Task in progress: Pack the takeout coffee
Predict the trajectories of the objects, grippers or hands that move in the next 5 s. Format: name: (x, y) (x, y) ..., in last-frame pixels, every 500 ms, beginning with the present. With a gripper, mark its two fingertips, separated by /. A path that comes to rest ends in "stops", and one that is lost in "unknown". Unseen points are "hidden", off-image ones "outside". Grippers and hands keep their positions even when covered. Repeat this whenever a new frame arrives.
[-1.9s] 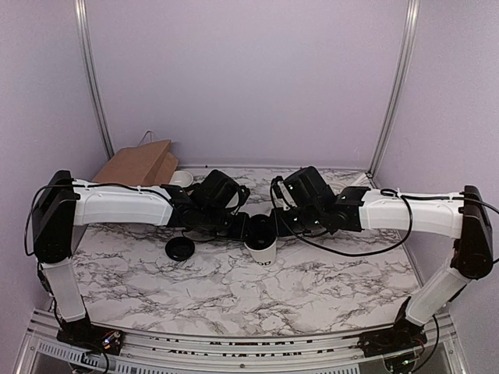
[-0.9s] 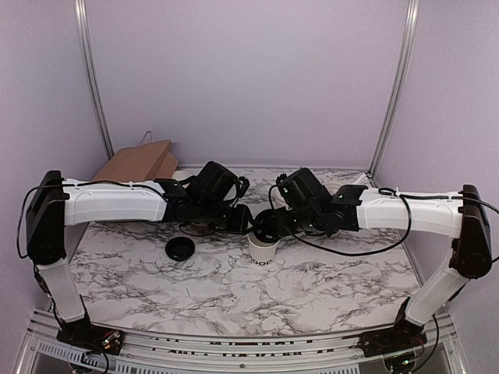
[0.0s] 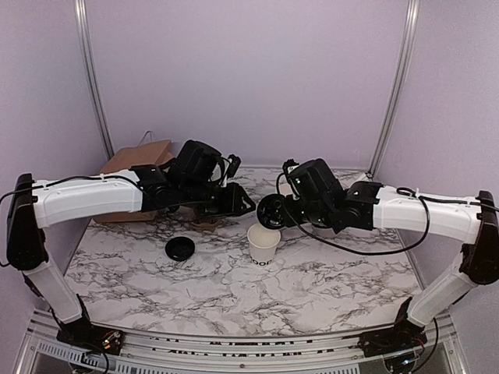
black plastic lid: (272, 212) (273, 206) (270, 186) (267, 179) (264, 175) (263, 174) (263, 175) (264, 169) (265, 157) (269, 146) (269, 143)
robot's left gripper: (246, 209)/(254, 208) (247, 186)/(254, 180) (257, 167)/(261, 152) (259, 175)/(262, 156) (263, 177)/(265, 159) (263, 176)/(264, 162) (263, 170)/(263, 168) (261, 164)/(261, 161) (258, 149)/(258, 147) (261, 142)/(260, 140) (258, 137)/(256, 136)
robot's right gripper: (285, 206)/(288, 205) (286, 199)/(288, 198) (284, 180)/(287, 179) (282, 175)/(284, 174) (277, 179)/(279, 177) (274, 180)/(276, 178) (272, 180)/(275, 178) (253, 194)/(277, 177) (263, 179)/(293, 164) (284, 161)/(294, 165) (290, 146)/(288, 158)

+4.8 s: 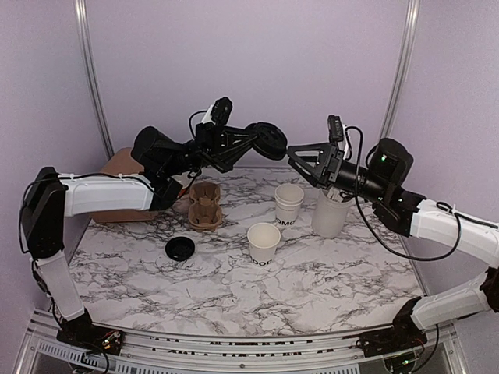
black plastic lid: (268, 141) (270, 146) (272, 150) (273, 180) (273, 200) (272, 213) (272, 226) (271, 227) (271, 227) (268, 228) (265, 229)
robot's left gripper: (258, 138)/(256, 136) (261, 144)/(260, 143) (263, 148)/(262, 147) (263, 171)/(262, 169) (267, 212)/(267, 211) (267, 220)/(266, 219) (268, 225)/(268, 224) (267, 223)/(267, 222) (266, 224)/(266, 223) (262, 225)/(262, 223) (258, 229)/(257, 224)
robot's right gripper: (289, 150)/(290, 160) (284, 148)/(282, 160) (283, 147)/(280, 158) (289, 163)/(301, 173) (283, 199)/(304, 201) (282, 206)/(303, 207) (283, 213)/(300, 213) (280, 220)/(294, 220) (277, 225)/(285, 225) (275, 224)/(281, 225) (275, 225)/(281, 226)

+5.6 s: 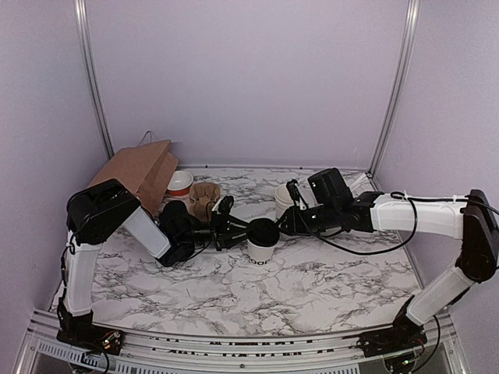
robot's left gripper: (252, 233)/(252, 228) (249, 234)/(248, 229) (247, 235)/(246, 230) (239, 232)/(239, 227) (237, 232)/(238, 226) (236, 243)/(242, 237) (237, 238)/(244, 233) (236, 232)/(247, 229) (239, 231)/(250, 227) (241, 229)/(253, 225) (240, 234)/(252, 231)
robot's right gripper: (275, 227)/(281, 228) (274, 227)/(280, 228) (273, 227)/(279, 227) (272, 227)/(278, 228) (270, 226)/(277, 226) (270, 227)/(279, 227) (269, 226)/(278, 225) (268, 227)/(278, 226) (268, 227)/(278, 225) (264, 229)/(274, 227) (263, 230)/(273, 228)

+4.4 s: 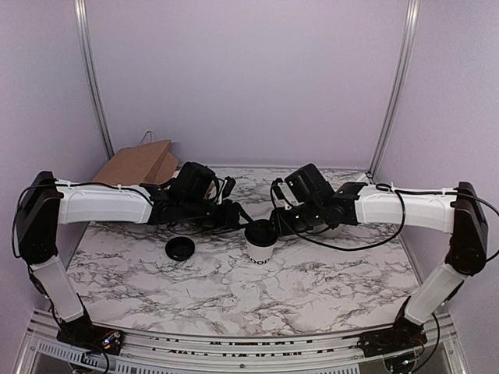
robot's left gripper: (240, 228)/(252, 224) (241, 234)/(253, 231) (241, 233)/(251, 231) (243, 235)/(252, 234) (245, 235)/(253, 233) stops
robot's right gripper: (267, 228)/(277, 226) (263, 230)/(273, 228) (263, 230)/(274, 228) (264, 232)/(277, 230) (265, 232)/(280, 229) (265, 232)/(282, 228) (267, 223)/(275, 221) (264, 221)/(276, 219) (264, 216)/(276, 214) (262, 218)/(272, 216) (262, 220)/(272, 218)

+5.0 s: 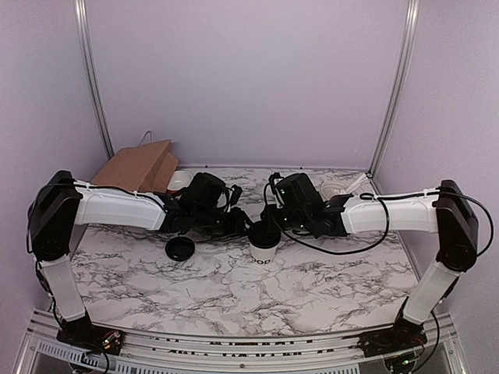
robot's left gripper: (247, 235)/(255, 233) (246, 235)/(255, 233) (245, 235)/(255, 233) (243, 234)/(254, 233) (241, 234)/(253, 233) (239, 234)/(253, 233) (238, 234)/(252, 233) (240, 233)/(254, 233) (241, 228)/(253, 228) stops
robot's right gripper: (262, 220)/(272, 219) (262, 220)/(272, 219) (260, 220)/(271, 219) (262, 221)/(274, 219) (264, 221)/(277, 220) (264, 222)/(278, 220) (264, 222)/(280, 219) (264, 218)/(281, 215) (279, 219)/(294, 217) (287, 230)/(298, 229) (287, 233)/(296, 233)

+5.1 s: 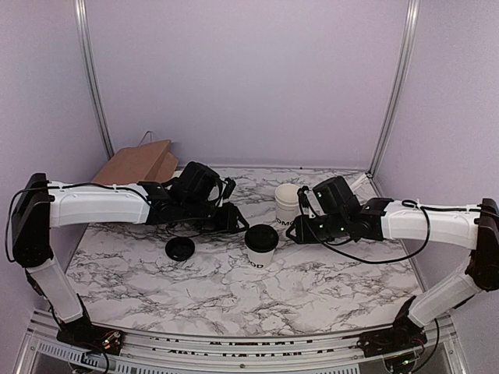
robot's left gripper: (238, 229)/(247, 227) (241, 228)/(248, 227) (242, 229)/(249, 228) (243, 231)/(250, 230) (245, 234)/(252, 232) stops
robot's right gripper: (287, 233)/(297, 233) (288, 238)/(296, 238) (287, 238)/(295, 238) (286, 239)/(293, 240) (281, 240)/(288, 241) (280, 238)/(287, 239) (278, 236)/(285, 237) stops

